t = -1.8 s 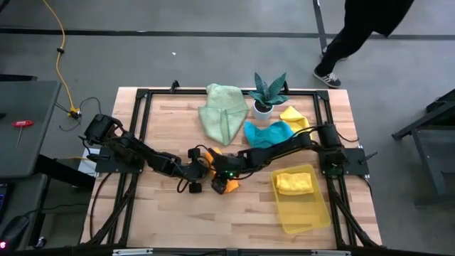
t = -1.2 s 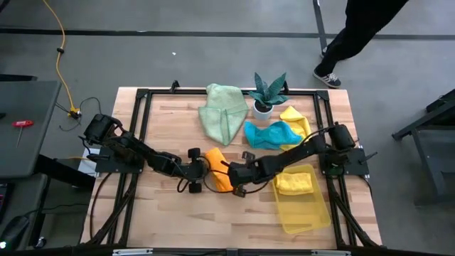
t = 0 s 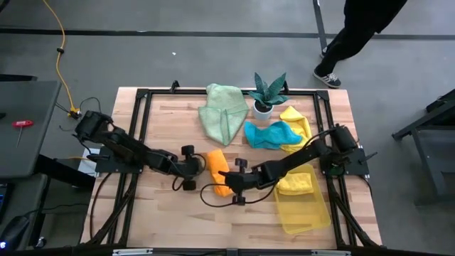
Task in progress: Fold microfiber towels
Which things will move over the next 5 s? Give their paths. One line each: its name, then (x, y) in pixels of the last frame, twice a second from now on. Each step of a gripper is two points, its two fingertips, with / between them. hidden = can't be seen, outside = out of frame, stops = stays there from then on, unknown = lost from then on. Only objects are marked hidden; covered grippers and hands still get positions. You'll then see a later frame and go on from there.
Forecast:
robot's right gripper: (228, 183)/(228, 183) (243, 167)/(243, 167) (238, 150)/(238, 150) (239, 147)/(239, 147) (236, 148)/(236, 147) (230, 165)/(234, 158) (225, 173)/(231, 168) (224, 176)/(230, 172) (230, 174)/(236, 170) (221, 179)/(227, 175) (222, 178)/(225, 176)

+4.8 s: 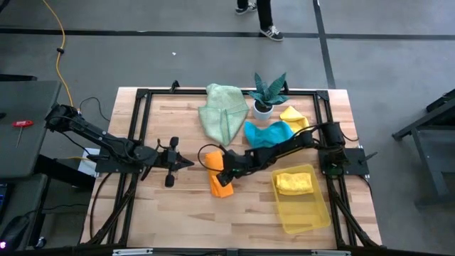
orange towel: (219, 174) (218, 174) (230, 170) (258, 195) (297, 208) (306, 205) (302, 201) (298, 198) (301, 201) (307, 214) (303, 208)
robot's right gripper: (220, 178)/(226, 174) (223, 176)/(223, 176) (235, 173)/(235, 173) (261, 196)/(261, 196) (307, 213)/(307, 213) (308, 210)/(308, 210) (306, 207)/(306, 207) (302, 200)/(302, 200) (307, 205)/(307, 205) (315, 215)/(315, 215) (305, 209)/(305, 209)

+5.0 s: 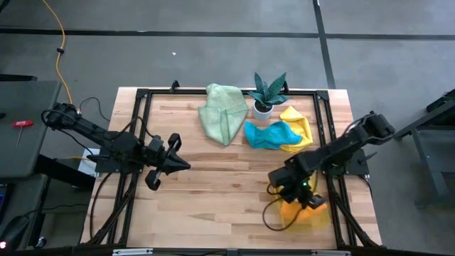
orange towel: (303, 208) (302, 205) (300, 202) (301, 201) (303, 201) (304, 201) (297, 205) (308, 216) (304, 208) (308, 213) (302, 203)
yellow plastic bin: (301, 198) (301, 198) (301, 197) (301, 197) (301, 197) (301, 197) (301, 197) (301, 197) (303, 194) (303, 193) (304, 189)
folded yellow towel: (294, 183) (294, 182) (294, 181) (294, 181) (294, 181) (294, 181) (294, 181) (295, 181) (299, 178) (299, 177) (300, 173)
robot's left gripper: (191, 167)/(191, 167) (191, 165)/(191, 165) (192, 162)/(192, 162) (192, 162)/(192, 162) (191, 166)/(191, 166) (191, 166)/(191, 166) (190, 171)/(190, 171) (190, 171)/(190, 171) (189, 173)/(189, 173) (189, 174)/(189, 174) (188, 177)/(188, 177)
robot's right gripper: (305, 209)/(305, 209) (302, 206)/(302, 206) (303, 200)/(303, 200) (313, 207)/(313, 207) (301, 202)/(301, 202) (309, 200)/(309, 200) (305, 206)/(305, 206) (312, 209)/(312, 209) (311, 202)/(311, 202) (311, 209)/(311, 209) (303, 198)/(303, 198)

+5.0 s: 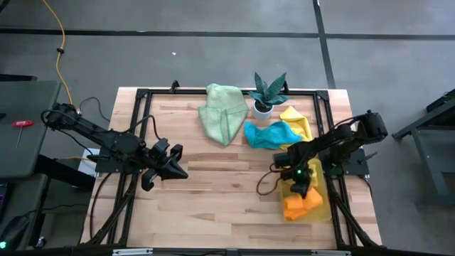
orange towel: (302, 203) (293, 196) (292, 189) (292, 187) stops
yellow plastic bin: (304, 189) (294, 185) stops
robot's left gripper: (188, 177)/(188, 177) (188, 178)/(188, 178) (188, 178)/(188, 178) (188, 178)/(188, 178) (188, 178)/(188, 178) (188, 178)/(188, 178) (188, 178)/(188, 178) (189, 178)/(189, 178) (189, 178)/(189, 178) (198, 153)/(198, 153) (200, 134)/(200, 134)
robot's right gripper: (303, 198)/(303, 198) (294, 191)/(294, 191) (293, 184)/(293, 184) (295, 184)/(296, 184) (293, 177)/(295, 172) (279, 178)/(279, 178) (277, 186)/(277, 186) (280, 180)/(280, 180) (285, 178)/(285, 178) (262, 142)/(262, 142) (244, 139)/(244, 139)

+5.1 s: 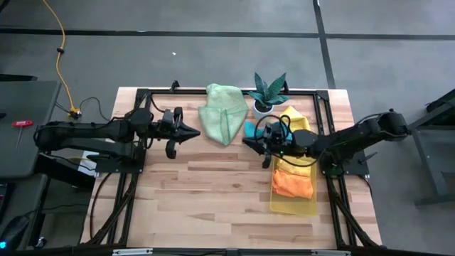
light green towel: (223, 113) (223, 113) (223, 113) (223, 113) (223, 113) (223, 114) (223, 114) (223, 114) (223, 114) (222, 117) (217, 127)
robot's left gripper: (200, 133)/(200, 133) (204, 118)/(204, 120) (213, 100)/(214, 107) (218, 105)/(219, 110) (215, 110)/(215, 115) (218, 114)/(217, 116) (221, 114)/(220, 117) (222, 116)/(222, 119) (219, 117)/(219, 117) (214, 139)/(214, 139) (197, 169)/(197, 169)
robot's right gripper: (243, 139)/(243, 139) (241, 134)/(241, 134) (242, 126)/(242, 126) (242, 125)/(242, 125) (242, 126)/(242, 126) (242, 127)/(242, 127) (242, 127)/(242, 127) (242, 127)/(242, 127) (242, 127)/(242, 127) (242, 128)/(242, 128) (242, 131)/(242, 131)

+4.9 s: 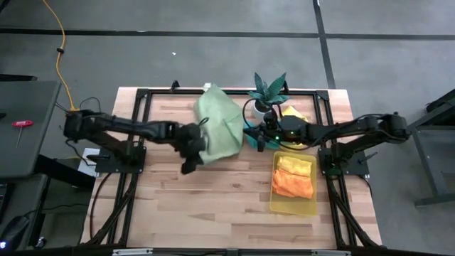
light green towel: (218, 127) (215, 131) (212, 135) (210, 137) (210, 137) (210, 137) (210, 137) (211, 137) (213, 140) (216, 142) (218, 144)
robot's left gripper: (203, 164)/(203, 164) (187, 172)/(187, 172) (190, 171)/(190, 171) (192, 170)/(192, 170) (192, 170)/(192, 170) (193, 169)/(193, 169) (193, 169)/(193, 169) (193, 166)/(193, 166) (193, 155)/(193, 155) stops
robot's right gripper: (243, 130)/(243, 130) (224, 142)/(224, 141) (215, 141)/(218, 136) (217, 141)/(218, 136) (218, 140)/(219, 134) (217, 139)/(218, 136) (217, 139)/(217, 138) (221, 128)/(221, 128) (233, 143)/(233, 143) (232, 152)/(233, 152) (234, 156)/(235, 152)

